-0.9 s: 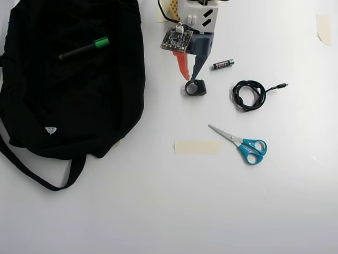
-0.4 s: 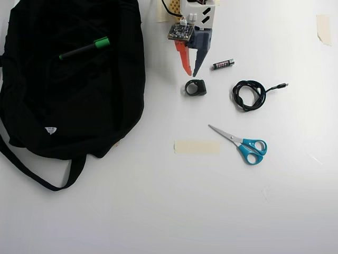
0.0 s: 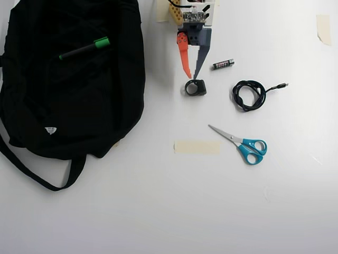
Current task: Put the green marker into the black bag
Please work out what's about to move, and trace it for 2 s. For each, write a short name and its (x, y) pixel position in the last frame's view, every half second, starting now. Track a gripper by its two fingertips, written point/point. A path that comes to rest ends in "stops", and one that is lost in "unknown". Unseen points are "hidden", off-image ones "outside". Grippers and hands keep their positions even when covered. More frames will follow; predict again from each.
gripper: (193, 80)/(193, 80) (192, 77)/(192, 77) (192, 62)/(192, 62) stops

